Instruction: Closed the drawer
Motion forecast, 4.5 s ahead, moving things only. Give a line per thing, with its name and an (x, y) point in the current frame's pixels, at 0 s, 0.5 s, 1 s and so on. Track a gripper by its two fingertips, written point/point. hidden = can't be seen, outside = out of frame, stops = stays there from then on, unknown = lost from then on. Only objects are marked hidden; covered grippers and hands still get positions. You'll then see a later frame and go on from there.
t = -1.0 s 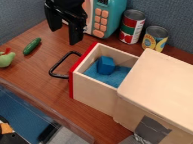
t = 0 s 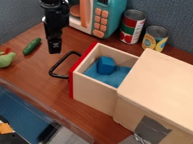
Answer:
wooden drawer with red front and black handle: (99, 76) (99, 76) (99, 77) (99, 78) (99, 78) (109, 82) (133, 90) (139, 93) (144, 95) (146, 96)
blue block: (106, 65) (106, 65) (106, 66) (106, 66) (106, 66) (111, 68) hidden hidden hidden hidden
black robot gripper: (55, 52)/(57, 37) (56, 56)/(67, 44) (51, 59)/(67, 48) (43, 61)/(57, 49) (51, 66)/(63, 53) (58, 74)/(71, 61) (78, 86)/(91, 72) (86, 86)/(98, 72) (91, 86)/(101, 72) (74, 74)/(81, 60)

